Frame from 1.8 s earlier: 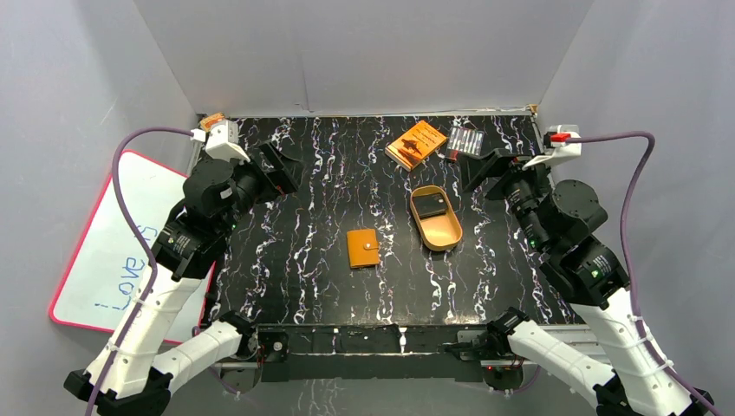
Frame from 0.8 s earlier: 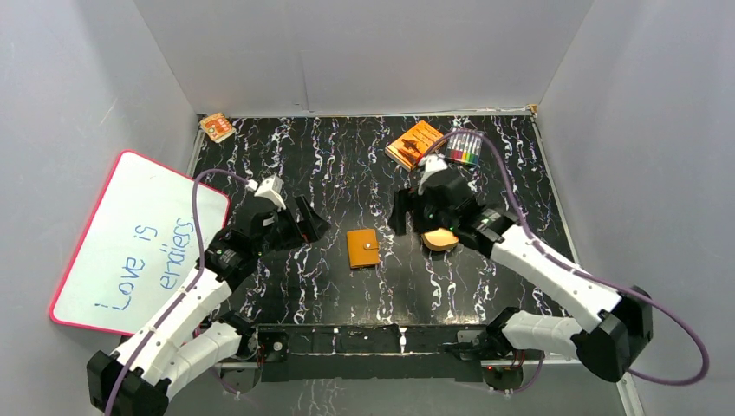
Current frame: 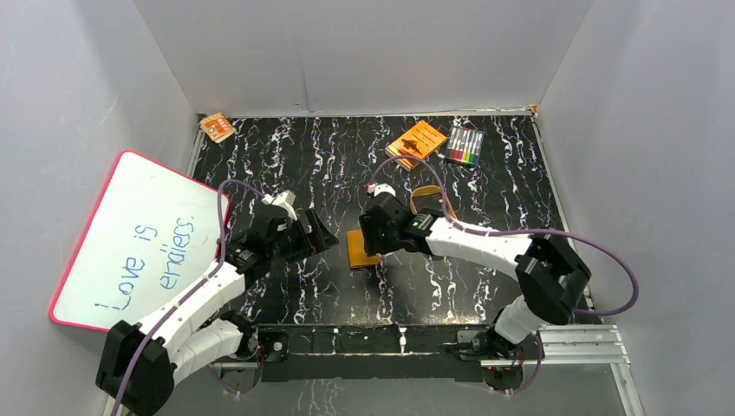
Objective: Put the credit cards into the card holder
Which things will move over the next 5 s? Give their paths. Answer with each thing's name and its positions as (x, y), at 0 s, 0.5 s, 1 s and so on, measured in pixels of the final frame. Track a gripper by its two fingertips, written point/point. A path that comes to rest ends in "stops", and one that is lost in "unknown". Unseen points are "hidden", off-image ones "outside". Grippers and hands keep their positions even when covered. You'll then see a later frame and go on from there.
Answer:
robot's left gripper: (314, 250)/(337, 241) (343, 240)/(346, 238) (357, 235)/(357, 235) (358, 237)/(358, 237) stops

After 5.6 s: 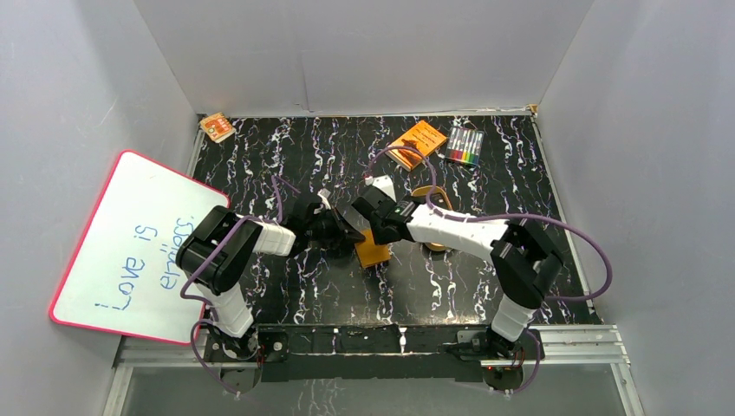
orange leather card holder: (370, 247) (368, 248) (367, 248) (361, 248) (356, 248) (356, 256) (350, 262) (341, 263) stops
robot's left gripper: (362, 238)/(363, 238) (350, 245)/(366, 231) (346, 244)/(364, 229) (345, 243)/(364, 229) (349, 242)/(359, 236) (342, 257)/(343, 256) (334, 262)/(334, 262) (325, 261)/(325, 261) stops
robot's right gripper: (385, 237)/(385, 237) (382, 236)/(382, 236) (375, 240)/(375, 240) (372, 238)/(372, 238) (371, 237)/(371, 237) (383, 247)/(383, 247) (399, 257)/(415, 256) (343, 255)/(353, 252) (327, 268)/(341, 265) (328, 268)/(348, 264) (327, 264)/(350, 262)

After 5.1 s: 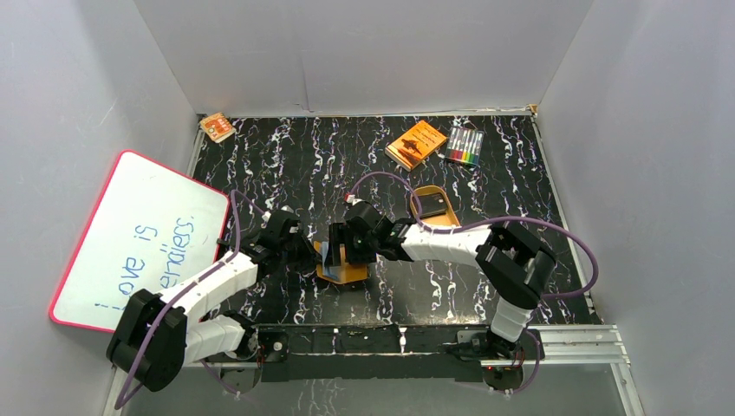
robot's left gripper: (322, 260)/(323, 260) (322, 260)/(322, 260) (322, 260)/(322, 259) (316, 265)/(320, 262) (300, 251)/(319, 242) (312, 259)/(329, 250) (311, 277)/(326, 269) (328, 268)/(329, 267) (324, 258)/(324, 258) (326, 261)/(327, 261) (330, 260)/(333, 259)
robot's right gripper: (326, 263)/(349, 261) (329, 265)/(349, 264) (344, 265)/(352, 264) (356, 267)/(356, 267) (359, 267)/(359, 267) (359, 267)/(359, 267) (360, 268)/(360, 268) (362, 267)/(362, 267) (371, 257)/(383, 256) (349, 266)/(356, 266) (349, 265)/(355, 266)

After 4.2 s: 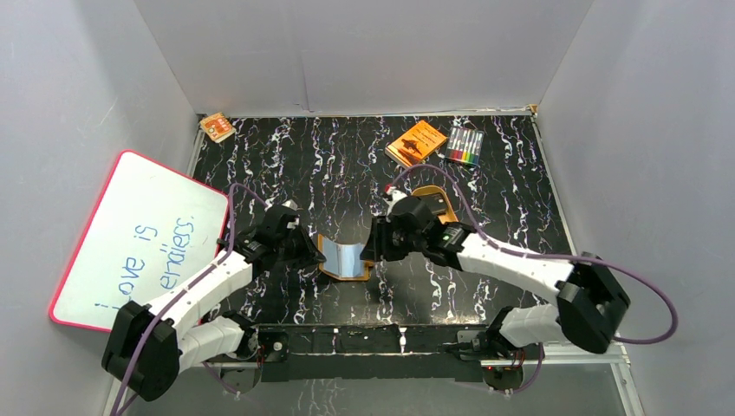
robot's right gripper: (361, 256)/(372, 255) (348, 266)/(354, 267) (349, 265)/(355, 265) (341, 259)/(355, 260) (334, 259)/(350, 260) (335, 262)/(350, 263) (333, 261)/(350, 261) (334, 265)/(348, 265) (339, 265)/(351, 265) (351, 259)/(356, 259) (362, 263)/(362, 263)

